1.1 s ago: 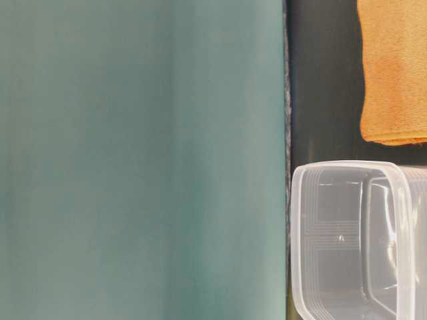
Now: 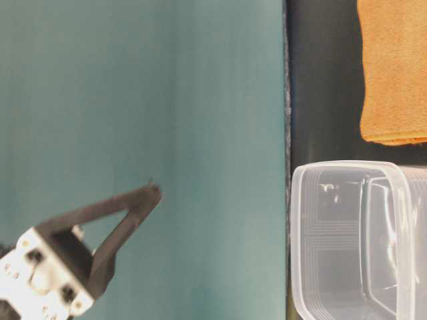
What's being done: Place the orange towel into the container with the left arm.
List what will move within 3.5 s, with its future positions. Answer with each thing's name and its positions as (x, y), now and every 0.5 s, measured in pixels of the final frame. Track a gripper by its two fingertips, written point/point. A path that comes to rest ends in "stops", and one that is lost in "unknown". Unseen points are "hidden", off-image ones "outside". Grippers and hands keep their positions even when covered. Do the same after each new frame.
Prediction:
orange towel: (395, 71) (395, 71) (395, 71) (392, 68) (360, 77) (249, 183) (238, 220) (251, 240)
robot gripper: (160, 193)/(154, 188) (295, 111)/(290, 108) (408, 47)/(403, 44) (416, 45)/(414, 40) (348, 49)/(346, 47) (230, 179)/(228, 177) (218, 228)/(216, 226) (232, 258)/(230, 255)

